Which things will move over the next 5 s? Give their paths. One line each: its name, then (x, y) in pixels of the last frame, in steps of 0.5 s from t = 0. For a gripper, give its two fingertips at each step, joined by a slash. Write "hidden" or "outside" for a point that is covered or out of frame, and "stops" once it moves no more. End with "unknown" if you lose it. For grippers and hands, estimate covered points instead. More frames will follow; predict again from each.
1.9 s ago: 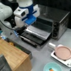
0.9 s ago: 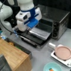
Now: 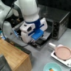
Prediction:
gripper: (34, 43)/(42, 37) (34, 48)/(43, 42) (39, 55)/(48, 48) (44, 63)/(52, 55) (47, 70)/(54, 61) outside/(56, 65) outside/(56, 66) outside/(56, 67) outside/(56, 68) outside/(56, 69) outside/(56, 69)

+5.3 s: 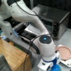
orange toy carrot: hidden hidden hidden (55, 70) (56, 69) (58, 67) (61, 63) (63, 58) (65, 53) (67, 49) (67, 50)
teal bowl: (53, 70) (53, 70) (53, 70) (54, 70) stops
gripper: outside/(56, 69) outside/(56, 68) outside/(53, 69) outside/(52, 69) outside/(53, 69) (52, 68)/(54, 64) (54, 65)/(57, 61) (57, 59)/(60, 56) (61, 54)/(64, 51) (63, 50)/(66, 47) (61, 50)/(64, 48)

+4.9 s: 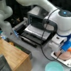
orange toy carrot: (67, 49) (66, 52) (66, 53) (66, 53) stops
gripper: (62, 50)/(65, 47) (61, 53)/(64, 50) (61, 53)/(64, 51) (62, 54)/(64, 51) (61, 54)/(65, 51) (60, 55)/(66, 49) (60, 54)/(67, 49) (61, 53)/(67, 47) (59, 56)/(65, 49) (55, 63)/(60, 54) (51, 69)/(56, 59)

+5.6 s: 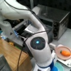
teal bowl: (54, 70) (54, 70) (54, 70) (54, 70) (54, 70) (54, 70) (55, 69) (55, 69) (54, 68) (53, 67) (51, 66)
gripper: outside/(53, 69) outside/(55, 69) outside/(57, 70) outside outside outside outside outside outside outside outside

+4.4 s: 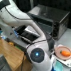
teal bowl: (54, 68) (51, 66) (51, 63) (50, 57) (52, 48) (52, 41) (51, 38) (47, 37) (44, 36) (44, 36) (44, 35)
gripper: outside outside outside (46, 66)/(46, 65) (47, 55)/(47, 55) (47, 48)/(47, 47) (45, 45)/(45, 44) (43, 43)/(43, 42) (39, 40)/(39, 40) stops

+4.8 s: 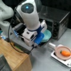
teal bowl: (44, 35) (44, 35) (44, 35) (44, 35) (44, 35) (44, 35) (44, 35) (44, 35) (44, 36) (45, 37) (46, 37)
gripper: (39, 40)/(39, 40) (39, 40)/(39, 40) (39, 40)/(39, 40) (39, 40)/(39, 40) (39, 40)/(39, 40) (39, 40)/(39, 40) (39, 40)/(39, 40) (39, 40)/(39, 40) (39, 40)/(39, 40) (40, 41)/(40, 41) (41, 42)/(42, 42)

